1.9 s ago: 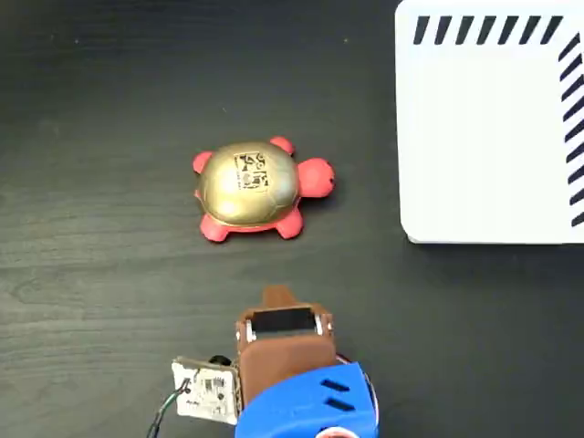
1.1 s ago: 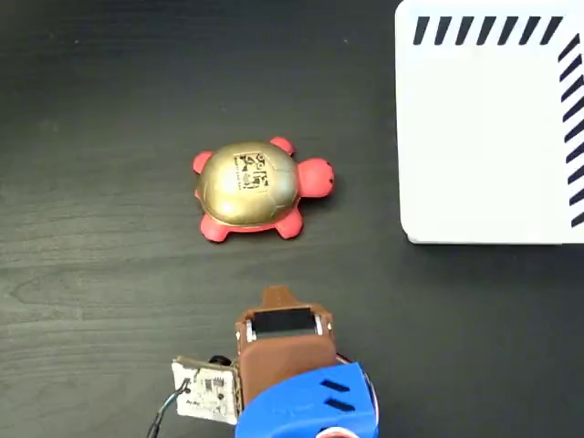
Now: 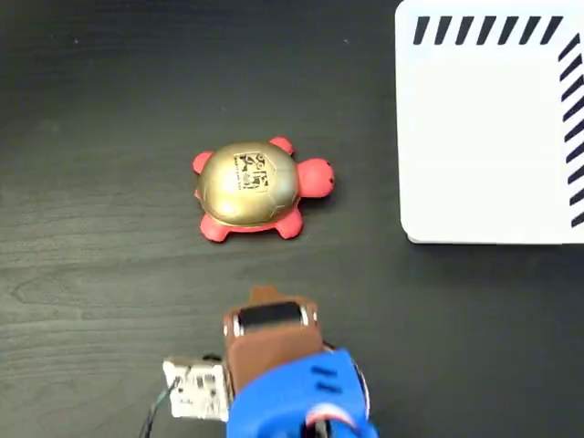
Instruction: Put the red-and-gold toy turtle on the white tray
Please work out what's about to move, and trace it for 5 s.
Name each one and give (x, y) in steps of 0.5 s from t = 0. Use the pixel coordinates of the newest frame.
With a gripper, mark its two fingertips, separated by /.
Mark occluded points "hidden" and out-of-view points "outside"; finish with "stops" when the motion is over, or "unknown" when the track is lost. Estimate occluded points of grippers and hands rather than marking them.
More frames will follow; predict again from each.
red-and-gold toy turtle: (257, 187) (257, 187) (257, 187) (257, 187) (257, 187) (257, 187) (257, 187) (259, 190) (265, 171) (307, 136) (438, 123)
brown robot gripper: (263, 288)/(265, 298) (261, 258)/(262, 269) (255, 188)/(257, 206) (248, 148)/(259, 217) (244, 138)/(257, 226) (245, 137)/(257, 233) (246, 142)/(258, 234) (247, 151)/(258, 230) (251, 130)/(262, 213) (300, 94)/(301, 179) (440, 83)/(425, 165)

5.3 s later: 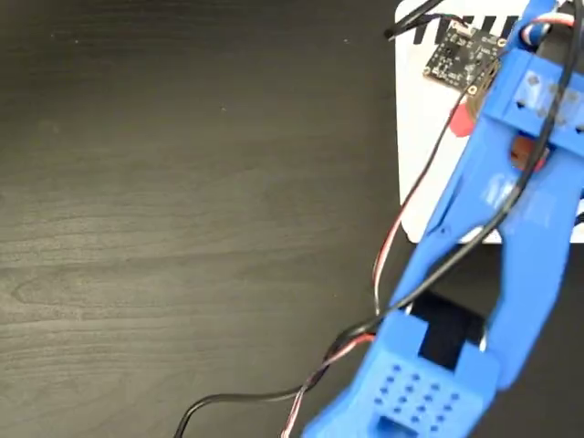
red-and-gold toy turtle: (529, 116) (521, 120) (512, 123) (510, 116) (499, 117) (494, 120) stops
brown robot gripper: (538, 77)/(511, 156) (529, 80)/(504, 160) (519, 84)/(496, 163) (516, 77)/(495, 157) (516, 64)/(494, 156) (517, 60)/(494, 158) (516, 25)/(496, 111) (412, 54)/(401, 110) (271, 108)/(271, 130) (258, 223)/(260, 236) (262, 285)/(264, 295)

